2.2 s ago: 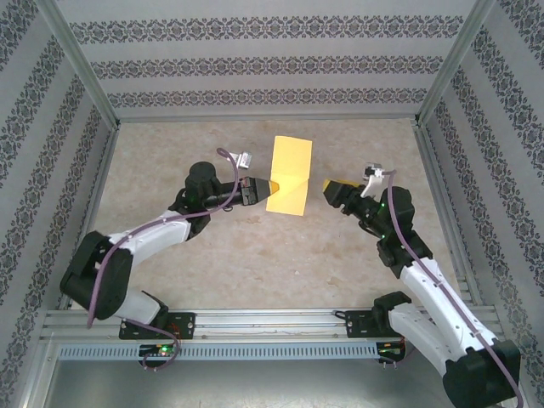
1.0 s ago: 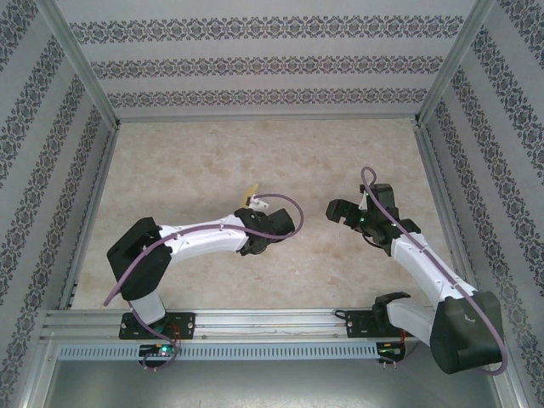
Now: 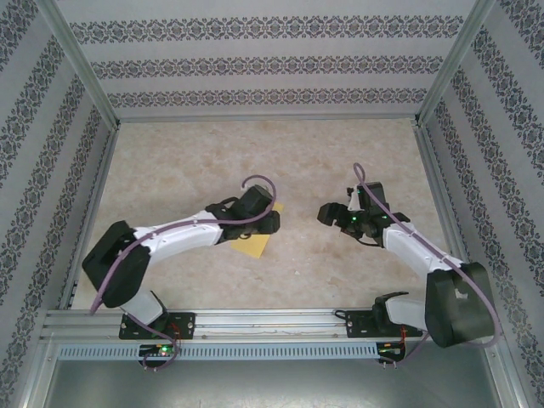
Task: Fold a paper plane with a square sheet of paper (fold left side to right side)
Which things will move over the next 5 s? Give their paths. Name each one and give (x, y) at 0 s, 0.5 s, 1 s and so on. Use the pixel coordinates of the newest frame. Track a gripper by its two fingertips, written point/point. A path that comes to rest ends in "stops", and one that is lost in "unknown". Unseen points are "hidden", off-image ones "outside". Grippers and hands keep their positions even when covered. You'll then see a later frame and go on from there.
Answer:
robot's left gripper: (261, 221)/(274, 222) (225, 203)/(237, 201) (219, 206)/(232, 203) (222, 216)/(233, 213) (235, 240)/(244, 237) (238, 242)/(245, 239) (238, 241)/(245, 238) (238, 237)/(245, 234) (240, 239)/(246, 237) (242, 239)/(247, 237) (246, 238)/(246, 238)
robot's right gripper: (320, 216)/(338, 224) (278, 224)/(284, 227) (268, 224)/(268, 225) stops

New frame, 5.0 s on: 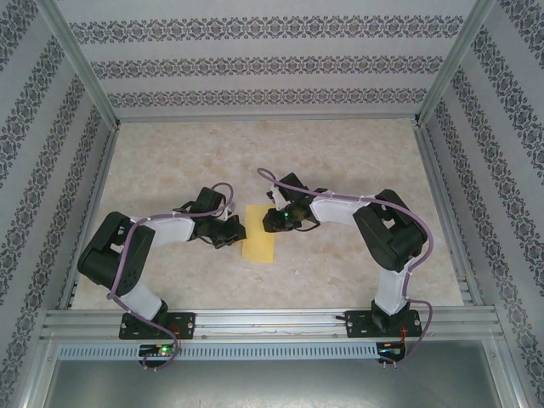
robot's left gripper: (246, 238)/(246, 238) (245, 236)/(245, 236) (248, 238)/(248, 238) (249, 239)/(249, 239) (251, 239)/(251, 239) (242, 233)/(249, 228) (257, 218)/(260, 218) (260, 224)/(261, 223) stops
robot's right gripper: (267, 228)/(271, 227) (270, 243)/(284, 232) (261, 272)/(270, 253) (252, 258)/(259, 247) (256, 252)/(256, 251) (263, 250)/(263, 250) (258, 251)/(258, 251) (259, 249)/(259, 249) (266, 242)/(266, 242) stops

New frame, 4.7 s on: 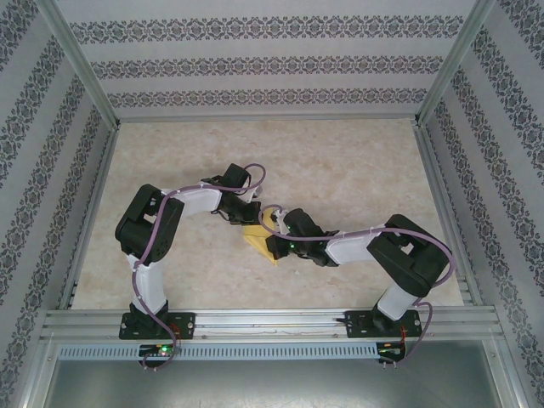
robot's left gripper: (260, 223)/(260, 223) (260, 223)/(261, 223) (260, 223)/(261, 223) (260, 223)/(261, 223) (260, 223)/(261, 223) (262, 207)/(266, 207) (240, 216)/(243, 216) (254, 236)/(256, 235) (256, 241)/(258, 240) stops

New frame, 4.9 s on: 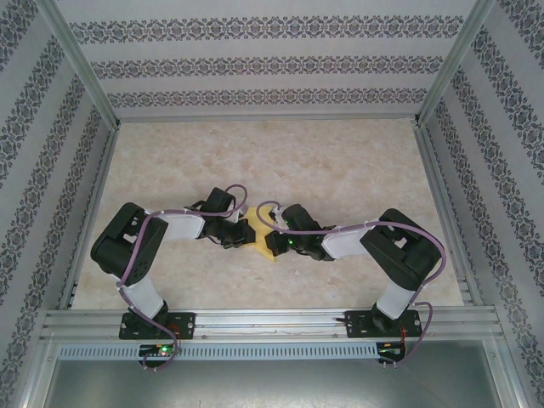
robot's right gripper: (267, 240)/(267, 240) (269, 236)/(273, 235) (274, 236)/(275, 236) (267, 256)/(267, 256) (268, 258)/(268, 258) (268, 259)/(268, 259) (268, 259)/(268, 259) (269, 261)/(269, 261) (275, 261)/(275, 261) (267, 254)/(267, 254) (270, 258)/(270, 258)

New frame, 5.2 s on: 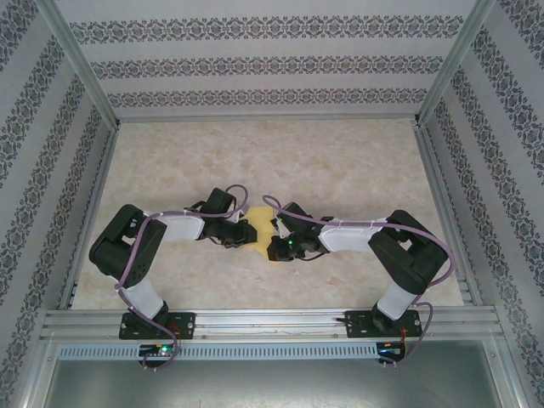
robot's left gripper: (254, 241)/(257, 241) (255, 244)/(256, 244) (261, 252)/(262, 252) (263, 245)/(264, 245) (266, 247)/(266, 247) (265, 248)/(265, 248) (261, 244)/(261, 244) (253, 238)/(253, 238) (239, 229)/(240, 229) (237, 222)/(238, 221) (253, 242)/(253, 242)

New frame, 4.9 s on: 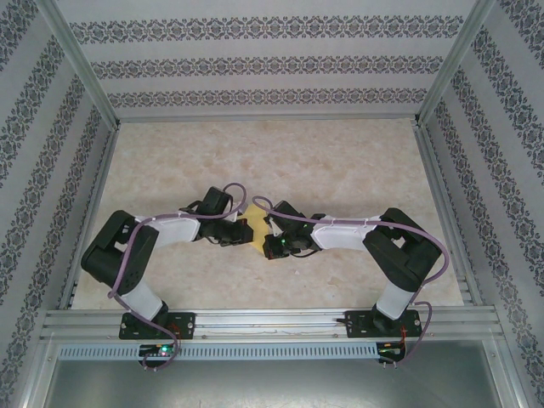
robot's left gripper: (253, 239)/(254, 239) (252, 242)/(253, 242) (253, 242)/(253, 242) (253, 242)/(253, 242) (253, 242)/(253, 242) (253, 242)/(253, 242) (252, 241)/(252, 241) (253, 241)/(253, 241) (253, 241)/(253, 241) (249, 238)/(249, 238) (243, 234)/(243, 234)
robot's right gripper: (268, 254)/(268, 254) (268, 254)/(268, 254) (264, 250)/(264, 250) (258, 248)/(258, 248) (257, 249)/(257, 249) (264, 255)/(264, 255) (276, 263)/(276, 263) (259, 247)/(259, 247) (262, 249)/(262, 249) stops

